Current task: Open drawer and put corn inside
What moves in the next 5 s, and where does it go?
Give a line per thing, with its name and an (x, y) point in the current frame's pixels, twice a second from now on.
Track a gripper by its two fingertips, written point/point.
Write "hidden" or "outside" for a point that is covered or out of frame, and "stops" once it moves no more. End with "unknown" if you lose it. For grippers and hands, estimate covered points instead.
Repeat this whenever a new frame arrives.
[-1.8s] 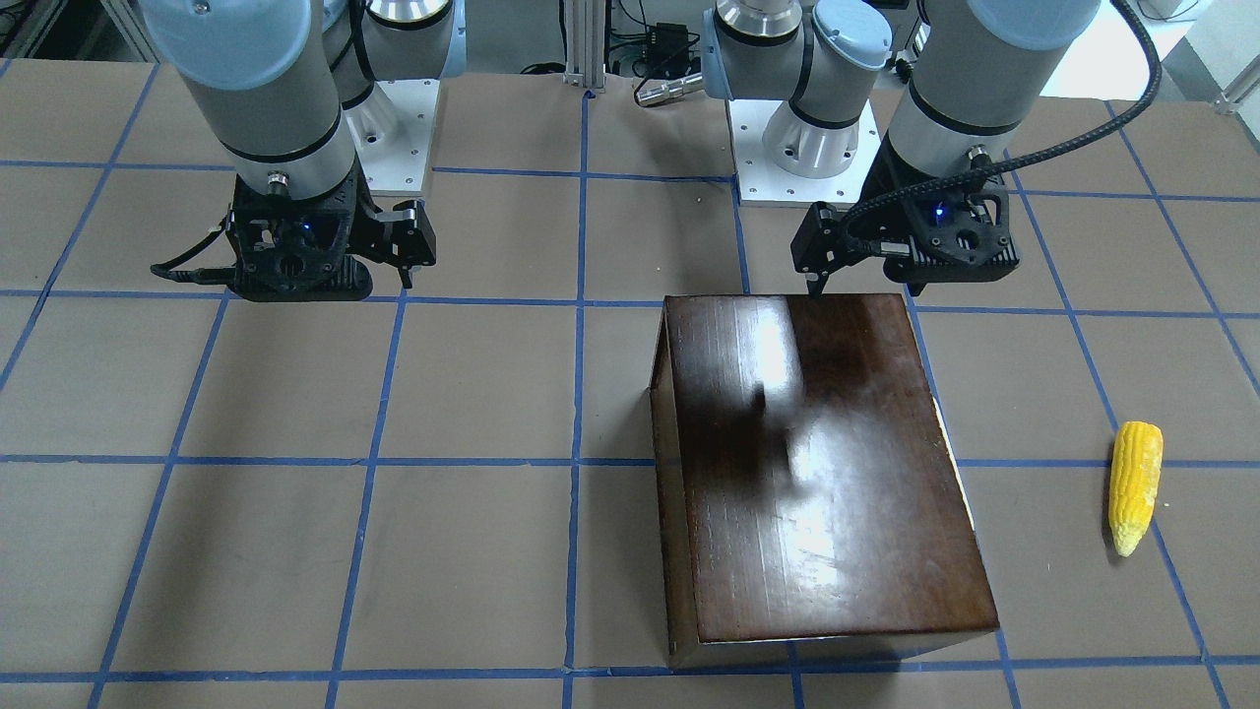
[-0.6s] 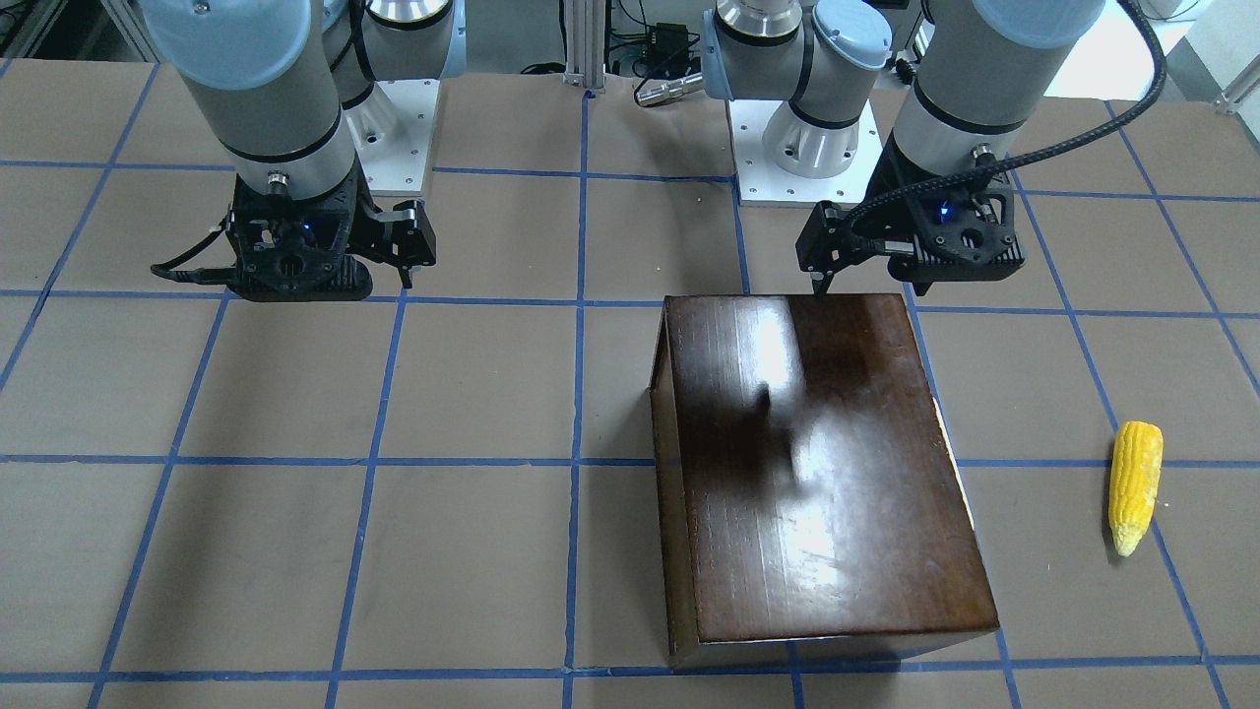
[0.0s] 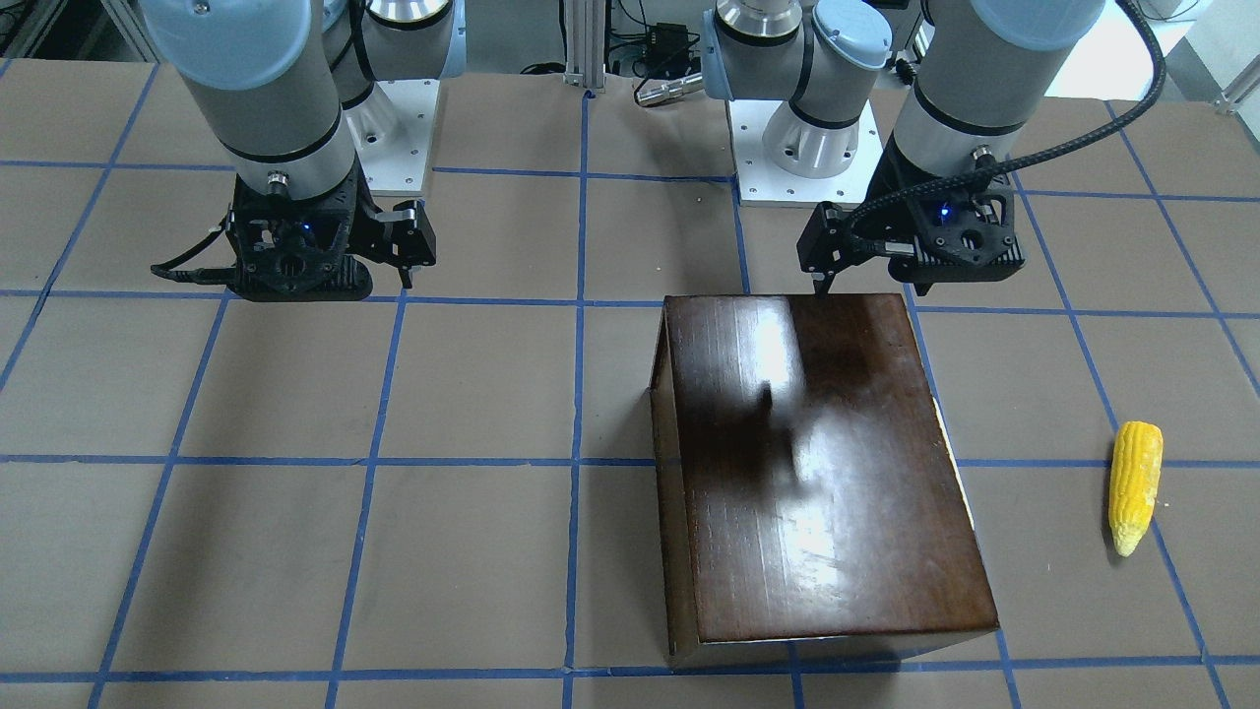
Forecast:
robot's left gripper: (911, 290)/(820, 292) (908, 290)/(817, 292) (907, 291)/(817, 293) (909, 295)/(819, 297) (910, 299)/(820, 300) (912, 298)/(822, 299) (913, 306)/(823, 307) (918, 312)/(826, 313) (920, 320)/(828, 321) (919, 325)/(827, 326) (911, 318)/(818, 318)

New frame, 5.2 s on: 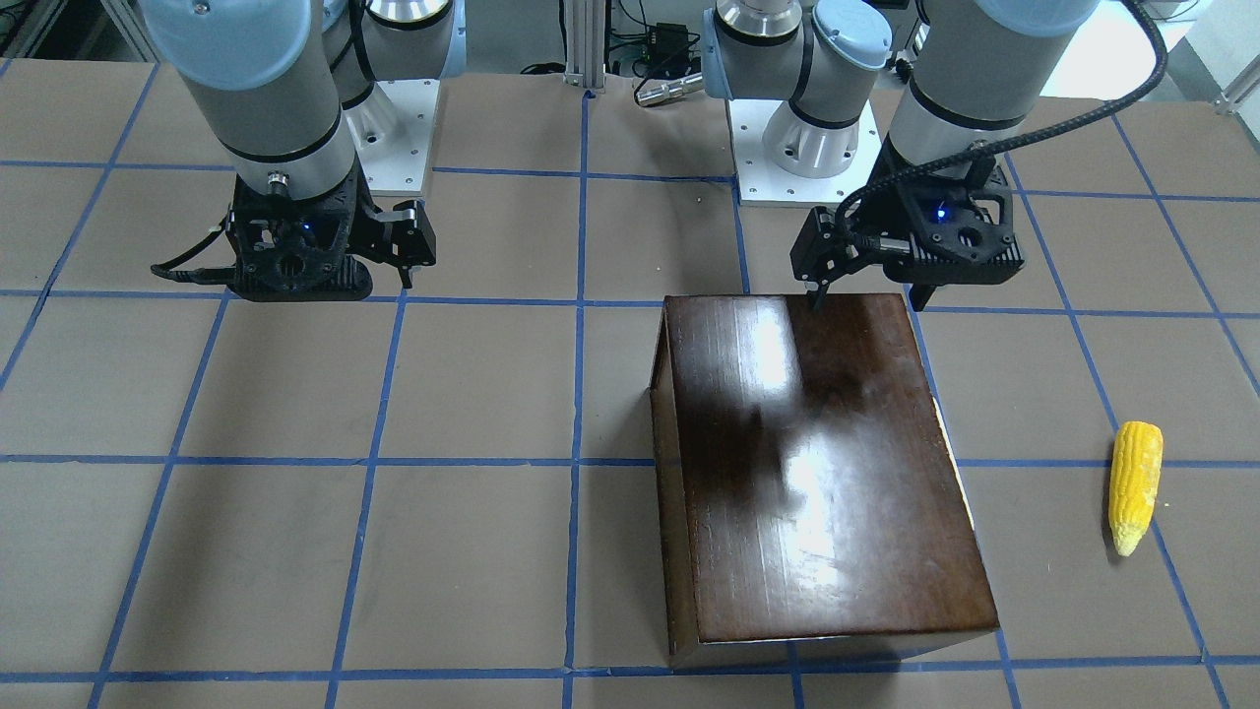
robot's left gripper: (907, 308)/(814, 307) (878, 288)/(789, 282) (875, 284)/(786, 278) (898, 286)/(808, 280) (965, 299)/(875, 293) (1039, 326)/(952, 318) (1078, 369)/(998, 356) (1077, 405)/(1005, 399) (1051, 441)/(985, 435) (1031, 453)/(970, 448) (1012, 455)/(955, 453)

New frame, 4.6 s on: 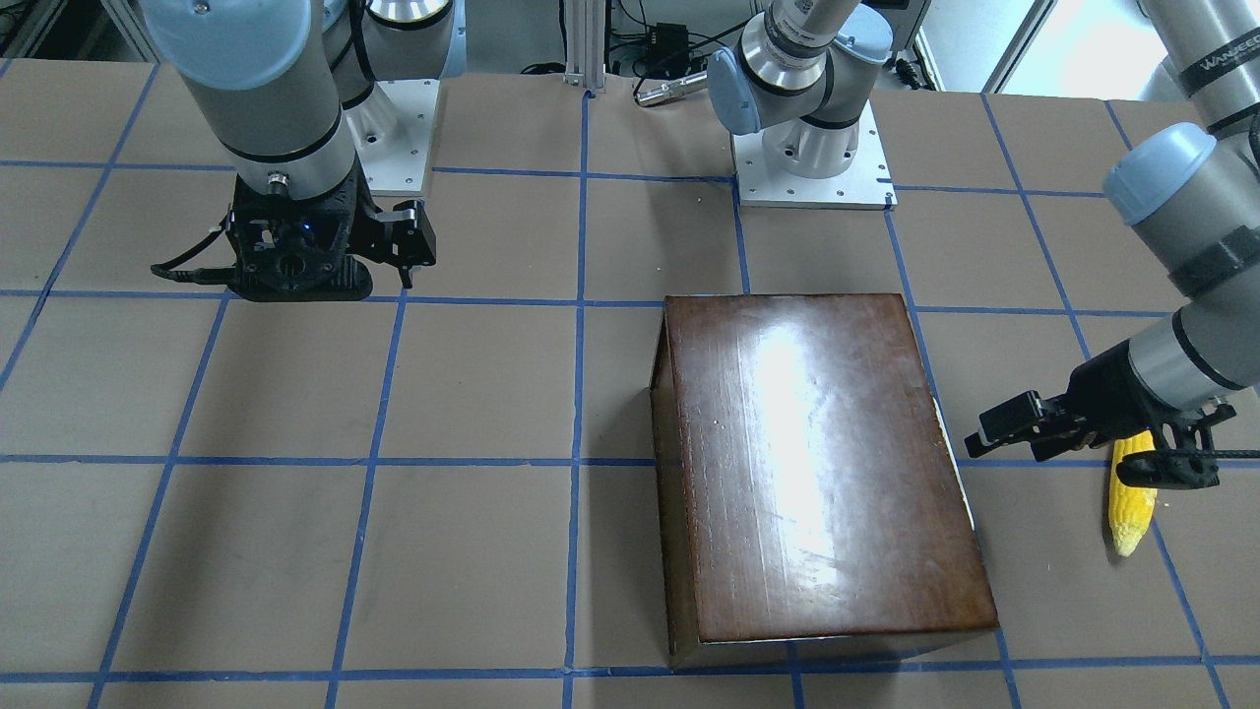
wooden drawer: hidden hidden hidden hidden hidden (819, 467) (829, 467) (838, 467) (853, 467) (869, 467) (885, 467)
robot's left gripper: (1027, 454)/(967, 450) (1008, 455)/(951, 453) (993, 453)/(938, 451) (984, 451)/(929, 449) (980, 453)/(927, 451) (988, 457)/(934, 455) (996, 456)/(941, 454) (1013, 455)/(959, 454) (1030, 454)/(976, 453) (1045, 454)/(989, 451) (1064, 451)/(1009, 448)

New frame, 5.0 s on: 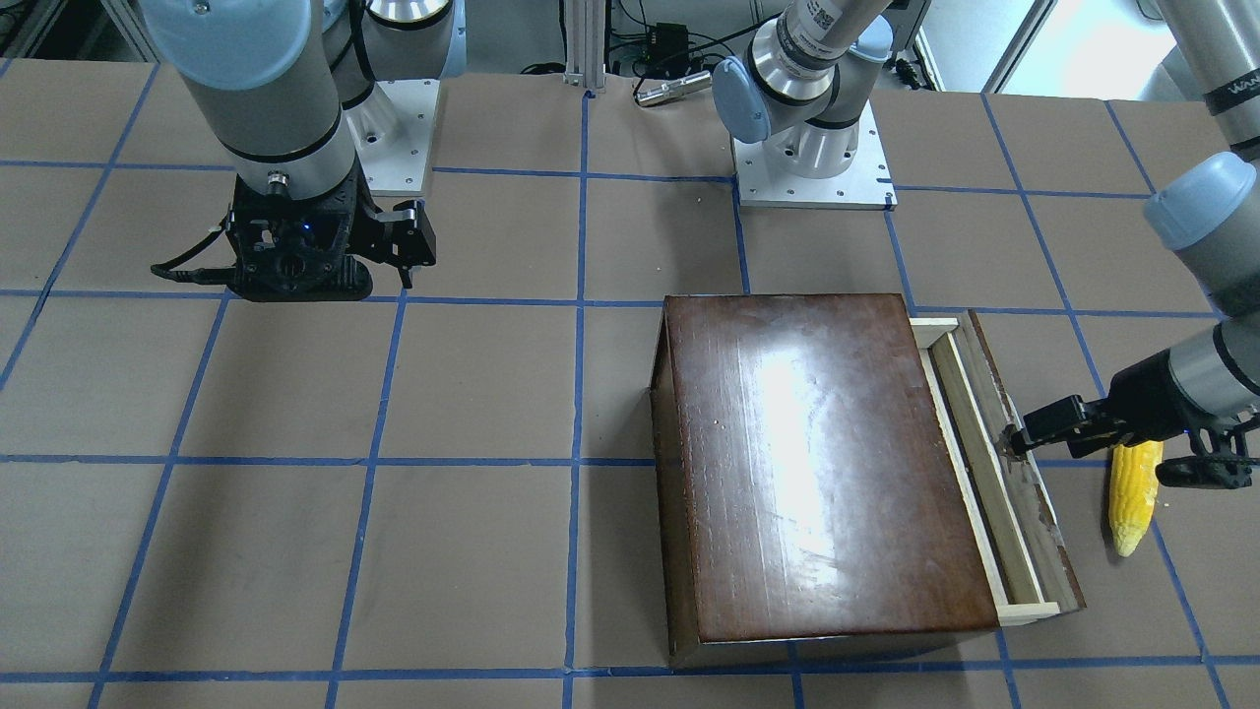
wooden drawer: (886, 467) (900, 468) (914, 469) (923, 469) (931, 469) stops
robot's left gripper: (1065, 451)/(1009, 448) (1083, 451)/(1025, 447) (1099, 455)/(1040, 450) (1108, 454)/(1047, 448) (1116, 454)/(1054, 448) (1125, 452)/(1063, 445) (1178, 445)/(1108, 437) (1212, 448)/(1137, 427) (1204, 470)/(1130, 437) (1183, 476)/(1115, 443) (1172, 482)/(1106, 449)

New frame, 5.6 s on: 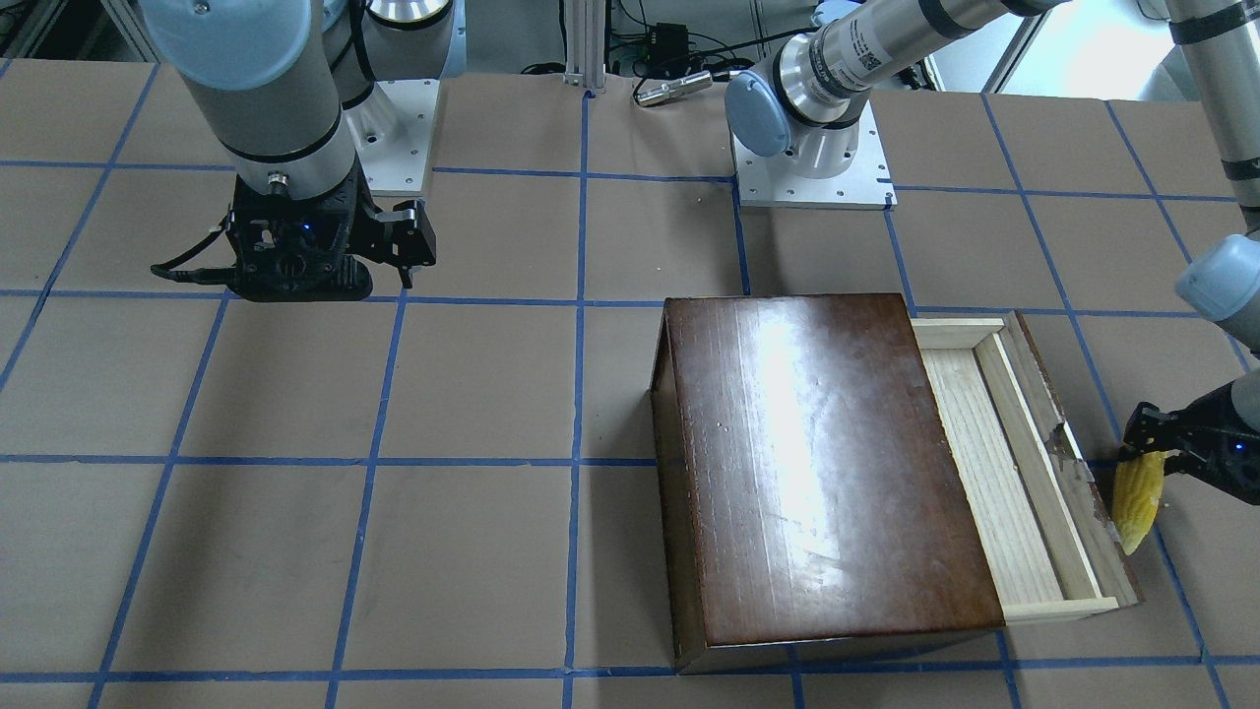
yellow corn cob: (1138, 486) (1160, 466) (1182, 446) (1185, 433) (1116, 452) (1048, 471) (1014, 481) (994, 486) stops
robot's left gripper: (1152, 473)/(1120, 457) (1201, 470)/(1167, 457) (1236, 426)/(1202, 418) (1165, 398)/(1139, 397) (1066, 417)/(1045, 420) (1028, 436)/(1010, 439) (1002, 450)/(984, 450) (994, 456)/(965, 455) (1007, 455)/(950, 455) (1040, 445)/(968, 445) (1080, 412)/(993, 412)

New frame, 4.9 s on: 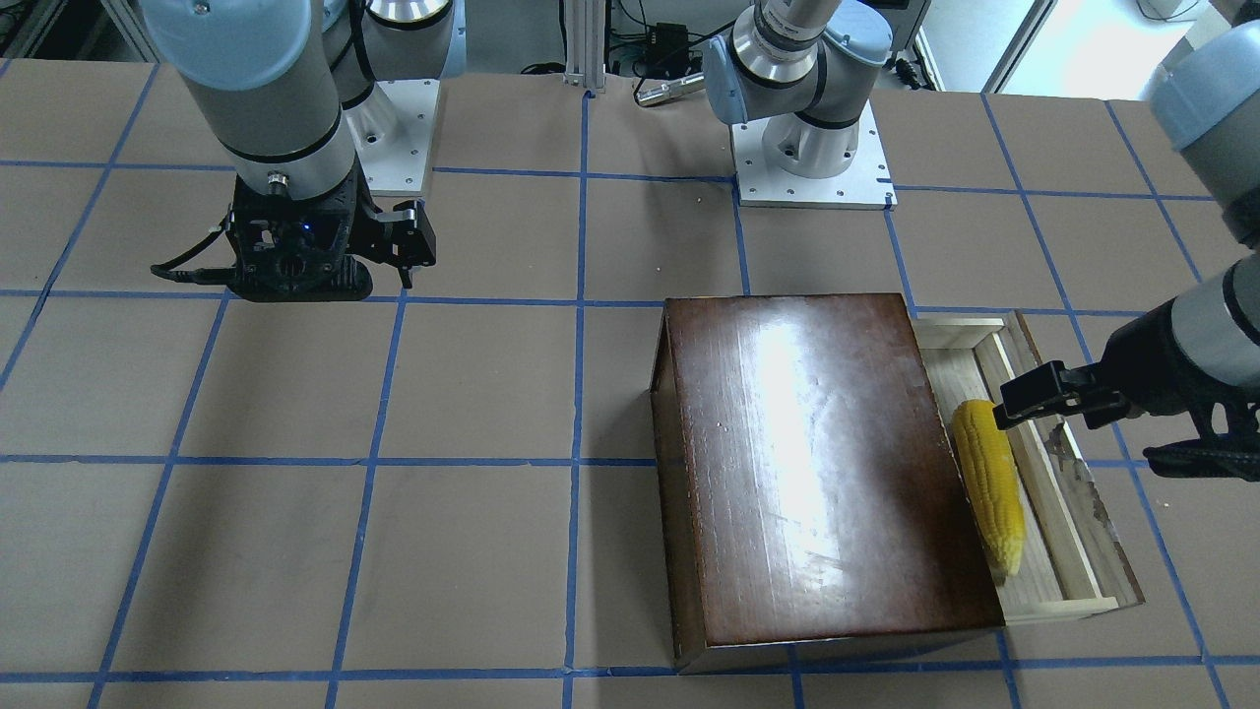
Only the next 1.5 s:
robot's left gripper: (1077, 421)/(995, 421) (1018, 374)/(916, 372) (925, 315)/(827, 316) (904, 272)/(811, 273)

